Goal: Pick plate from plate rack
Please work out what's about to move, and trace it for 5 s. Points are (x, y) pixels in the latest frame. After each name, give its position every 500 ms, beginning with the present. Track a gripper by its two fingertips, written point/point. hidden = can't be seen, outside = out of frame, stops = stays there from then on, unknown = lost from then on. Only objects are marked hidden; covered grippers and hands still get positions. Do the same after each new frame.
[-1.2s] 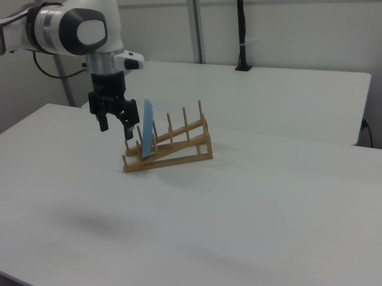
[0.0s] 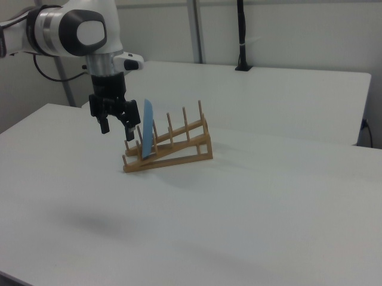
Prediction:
blue plate: (147, 129) (147, 129) (147, 129) (147, 129) (148, 126) (149, 118) (150, 110) (144, 95) (137, 134) (131, 184) (140, 200)
gripper: (130, 140)/(108, 134) (137, 127)/(114, 122) (147, 95)/(124, 97) (144, 101)/(129, 108) (153, 104)/(146, 110) (152, 103)/(151, 104) (152, 89)/(151, 90) (149, 84)/(148, 84) (162, 133)/(161, 132) (163, 186)/(161, 185) (180, 205)/(171, 202)

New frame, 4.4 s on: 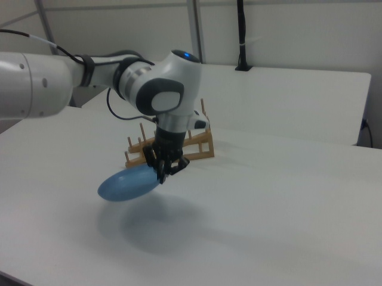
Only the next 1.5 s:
blue plate: (130, 183) (139, 198) (144, 208) (144, 207)
gripper: (162, 183)/(160, 182) (178, 204)/(172, 202) (194, 198)/(167, 190) (167, 150)/(141, 146)

